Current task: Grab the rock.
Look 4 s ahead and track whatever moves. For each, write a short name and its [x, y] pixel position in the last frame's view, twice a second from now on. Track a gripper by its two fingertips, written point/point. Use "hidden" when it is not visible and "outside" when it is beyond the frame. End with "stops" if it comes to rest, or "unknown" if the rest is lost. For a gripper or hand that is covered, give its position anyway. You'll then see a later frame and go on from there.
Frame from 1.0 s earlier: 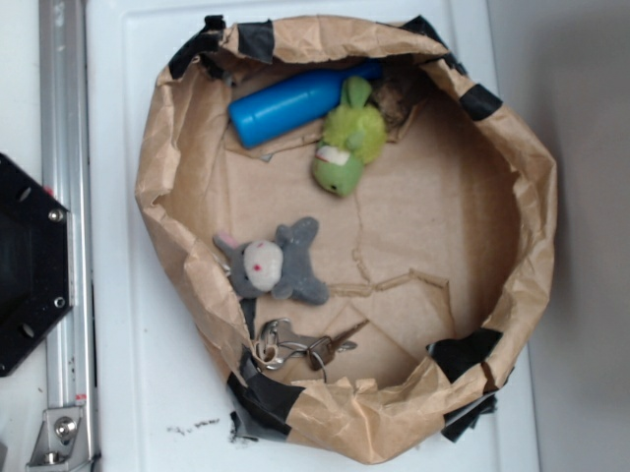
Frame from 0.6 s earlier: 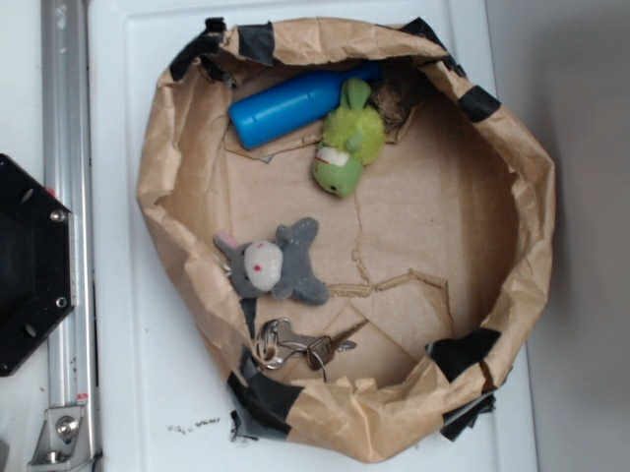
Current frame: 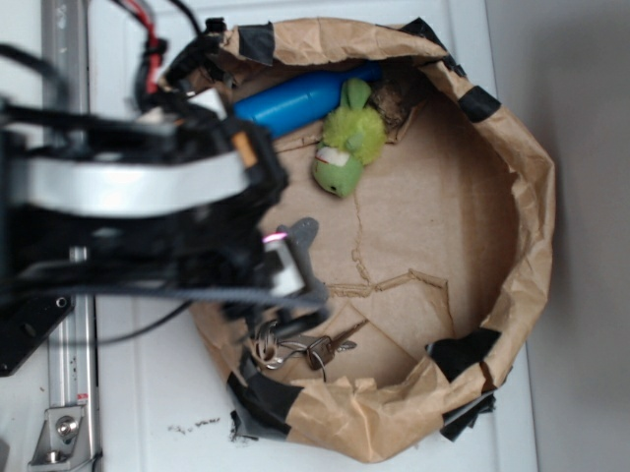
robot's right gripper: [238, 134]/[283, 240] [334, 101]/[388, 181] [345, 111]/[403, 182] [346, 111]/[403, 182] [364, 79]/[414, 152] [372, 63]/[420, 135] [383, 66]/[421, 142] [382, 87]/[410, 150] [382, 89]/[409, 150]

